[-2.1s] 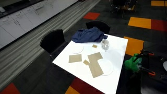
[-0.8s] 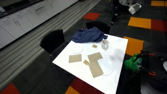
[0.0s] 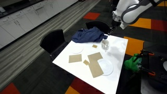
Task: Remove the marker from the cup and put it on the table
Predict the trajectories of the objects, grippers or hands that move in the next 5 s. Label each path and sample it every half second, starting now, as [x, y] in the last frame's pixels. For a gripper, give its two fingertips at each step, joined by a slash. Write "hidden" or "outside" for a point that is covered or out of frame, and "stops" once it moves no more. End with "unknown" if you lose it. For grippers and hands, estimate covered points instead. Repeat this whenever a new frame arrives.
gripper: [113, 31]/[109, 35] [113, 35]/[109, 39] [113, 35]/[109, 40] [113, 38]/[110, 42] [110, 40]/[108, 43] [108, 41]/[105, 43] [107, 41]/[104, 43] [106, 41]/[104, 44] [106, 41]/[104, 43] [105, 42]/[104, 43] [105, 40]/[104, 41]

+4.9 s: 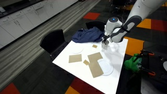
marker with red cap: [104, 42] [104, 38] [102, 36] [99, 38] [97, 43] [99, 52] [98, 55] [95, 53] [93, 52] [92, 53] [91, 53]
gripper: [105, 41]/[104, 42] [105, 38]/[104, 39] [103, 35]/[102, 36] [99, 37]/[98, 38] [97, 42]/[96, 44] [98, 50]/[97, 51] [99, 53]/[98, 55] [97, 51]/[95, 52] [94, 50]/[92, 51] [92, 51]/[91, 51] [92, 51]/[90, 51]

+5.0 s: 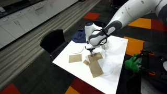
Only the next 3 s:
gripper: [92, 51]/[90, 51] [92, 52]/[89, 52] [93, 51]/[86, 52] [92, 49]/[84, 50] [95, 45]/[87, 47] [101, 41]/[92, 44] [104, 40]/[96, 44]

